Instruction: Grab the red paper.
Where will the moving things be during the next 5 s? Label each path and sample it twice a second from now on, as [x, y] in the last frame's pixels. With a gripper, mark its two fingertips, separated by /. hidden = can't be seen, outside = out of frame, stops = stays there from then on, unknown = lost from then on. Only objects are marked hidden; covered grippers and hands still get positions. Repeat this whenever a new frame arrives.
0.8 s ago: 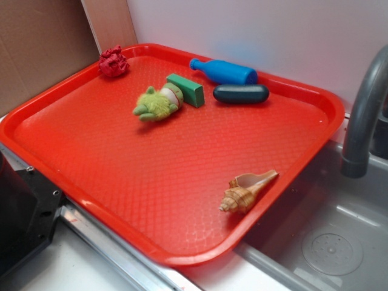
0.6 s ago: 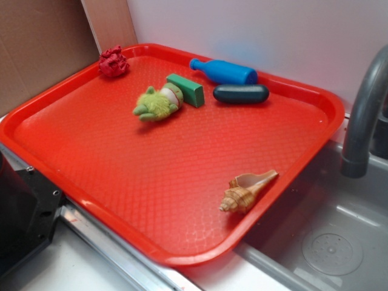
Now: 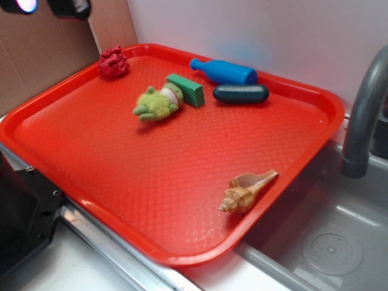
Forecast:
robot's right gripper: [37, 13]/[81, 17] [72, 39]/[117, 36] [73, 39]/[117, 35] [79, 53]/[122, 49] [93, 63]/[133, 60] [96, 59]/[134, 57] [93, 66]/[131, 65] [97, 73]/[134, 73] [108, 72]/[134, 72] [110, 73]/[133, 73] [109, 76]/[133, 75]

